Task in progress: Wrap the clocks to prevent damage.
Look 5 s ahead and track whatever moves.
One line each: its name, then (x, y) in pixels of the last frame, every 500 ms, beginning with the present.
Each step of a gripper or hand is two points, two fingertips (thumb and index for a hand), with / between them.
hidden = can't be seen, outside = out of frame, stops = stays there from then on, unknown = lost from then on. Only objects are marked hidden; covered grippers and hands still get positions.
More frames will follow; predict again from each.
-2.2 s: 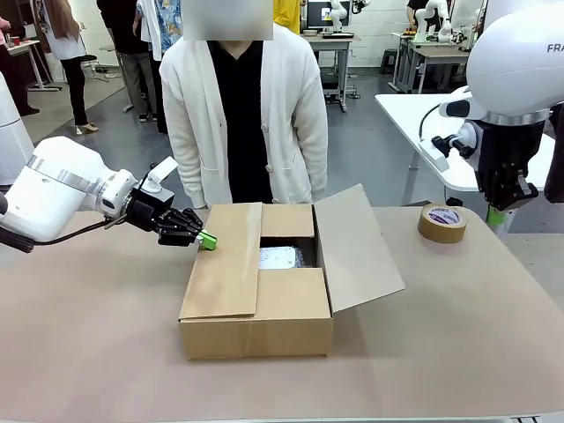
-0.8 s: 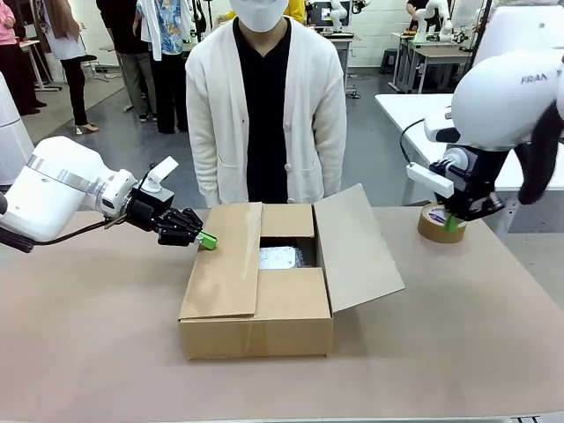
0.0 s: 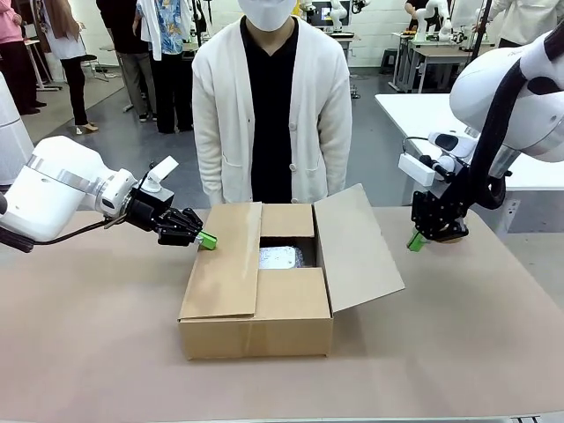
brown cardboard box: (270, 278) (270, 278) (270, 278) (270, 278) (270, 278) (263, 278) (259, 279) stops
hand on the right: outside outside outside outside outside outside outside outside outside (416, 226)/(438, 219) (395, 193)/(410, 194)
robot's right gripper: (412, 250)/(412, 250) (398, 250)/(398, 251) (381, 246)/(381, 246) (374, 262)/(374, 262) (354, 253)/(354, 253) (333, 243)/(333, 244) (320, 242)/(320, 242) (309, 242)/(309, 242) (299, 248)/(299, 248) stops

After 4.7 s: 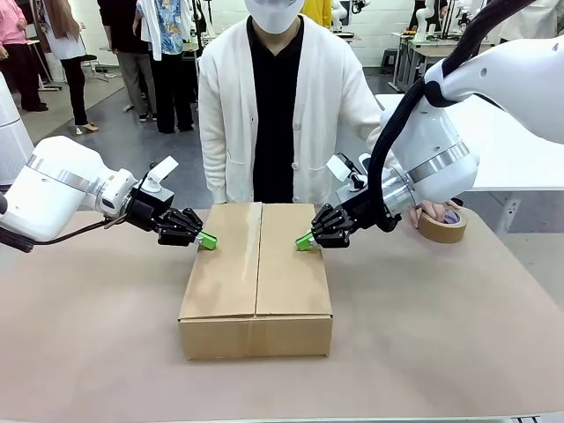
roll of brown packing tape: (441, 224) hidden (293, 156) (259, 155) (252, 153) (261, 171) (259, 189) (257, 208) (256, 223) (256, 226) (256, 229)
hand on the left: outside (252, 198)/(246, 209) (271, 154)/(272, 170) (245, 143)/(250, 153) (234, 136)/(241, 157) (241, 162)/(245, 170) (245, 212)/(248, 223) (249, 263)/(251, 275) (253, 305)/(253, 319) (254, 314)/(254, 327) (255, 323)/(255, 336)
hand on the right: (416, 226)/(438, 219) (381, 171)/(392, 176) (306, 135)/(303, 152) (267, 133)/(275, 150) (257, 129)/(260, 140) (256, 140)/(267, 155) (255, 160)/(267, 176) (254, 180)/(267, 197) (253, 197)/(267, 215) (254, 203)/(268, 218) (255, 209)/(270, 222)

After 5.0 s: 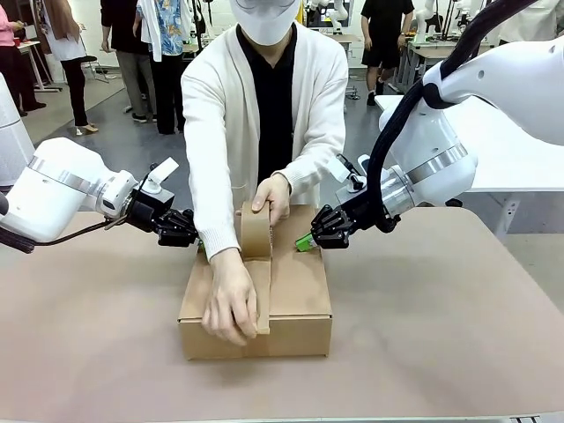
roll of brown packing tape: (256, 229) (257, 218) (257, 207) (257, 196) (257, 188) (256, 183) (258, 186) (260, 194) (260, 201) (260, 205) (261, 207)
hand on the left: (255, 323)/(255, 336) (262, 316)/(258, 334) (269, 308)/(262, 332) (276, 300)/(265, 330) (276, 300)/(265, 330) (276, 300)/(265, 330) (276, 299)/(265, 330) (277, 302)/(266, 332) (284, 298)/(269, 331) (290, 272)/(271, 305) (280, 228)/(272, 250)
hand on the right: (255, 209)/(270, 222) (255, 197)/(269, 210) (255, 185)/(268, 198) (255, 173)/(267, 186) (254, 166)/(266, 180) (253, 161)/(265, 174) (256, 166)/(267, 175) (258, 180)/(269, 187) (258, 188)/(270, 195) (258, 193)/(270, 199) (259, 195)/(270, 202)

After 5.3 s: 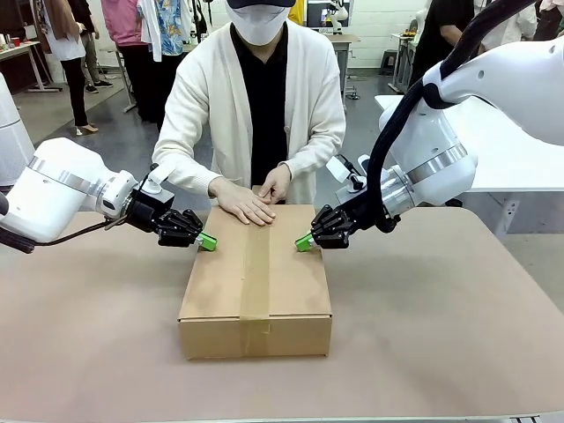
brown cardboard box: (256, 282) (256, 282) (256, 282) (256, 282) (256, 282) (256, 282) (256, 282) (256, 282) (254, 260) (273, 222) (325, 181)
roll of brown packing tape: (262, 207) (371, 208) (441, 225) (450, 231) stops
hand on the left: (269, 201)/(275, 216) (263, 205)/(269, 215) (260, 206)/(266, 215) (245, 187)/(242, 195) (218, 204)/(213, 212) outside (225, 188)/(220, 196) (214, 205)/(208, 222) (212, 193)/(201, 214) (230, 162)/(218, 183) (264, 136)/(261, 157)
hand on the right: (261, 196)/(271, 203) (359, 199)/(373, 203) (419, 213)/(435, 217) (363, 200)/(371, 206) (317, 209)/(321, 217) outside (314, 182)/(320, 190) (317, 204)/(322, 224) (312, 194)/(319, 220) (314, 163)/(326, 185) (337, 134)/(349, 150)
robot's left gripper: (215, 246)/(215, 246) (215, 246)/(215, 246) (215, 246)/(215, 246) (215, 246)/(215, 246) (215, 245)/(215, 245) (172, 207)/(172, 207) (108, 177)/(108, 177) (105, 179)/(105, 179) (106, 177)/(106, 177) (103, 179)/(108, 174) (96, 176)/(106, 166)
robot's right gripper: (297, 246)/(297, 246) (297, 246)/(297, 246) (297, 246)/(297, 246) (297, 246)/(297, 246) (299, 245)/(299, 245) (351, 199)/(351, 200) (420, 171)/(420, 172) (422, 175)/(422, 176) (422, 174)/(422, 174) (421, 167)/(427, 181) (441, 182)/(449, 198)

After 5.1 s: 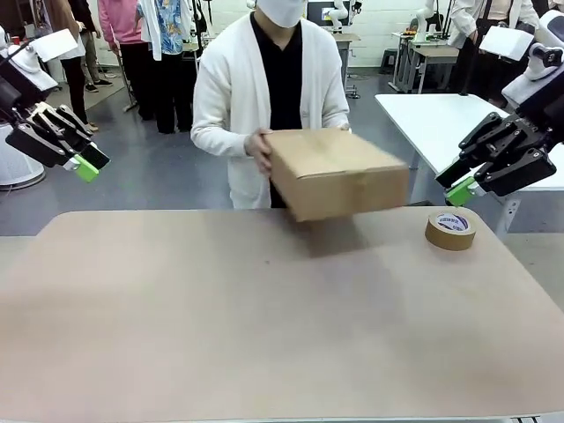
brown cardboard box: (335, 173) (394, 143) (430, 125) (454, 125) (475, 130) (490, 134) stops
hand on the left: (271, 131)/(270, 152) (332, 119)/(347, 136) (381, 114)/(407, 127) (422, 117)/(448, 130) (455, 118)/(475, 131) (470, 122)/(484, 136) (474, 135)/(488, 145) stops
hand on the right: (342, 128)/(353, 143) (368, 109)/(383, 118) (373, 103)/(392, 105) (399, 100)/(411, 106) (426, 100)/(436, 107) (440, 105)/(448, 113) (440, 114)/(448, 123) stops
robot's left gripper: (94, 177)/(106, 165) (86, 181)/(105, 161) (84, 182)/(104, 160) (85, 180)/(104, 158) (81, 164)/(97, 146) (2, 121)/(36, 108) outside outside stops
robot's right gripper: (442, 182)/(452, 201) (445, 176)/(463, 207) (445, 179)/(465, 210) (446, 182)/(466, 213) (455, 156)/(471, 176) (485, 137)/(505, 146) (514, 142)/(538, 154) stops

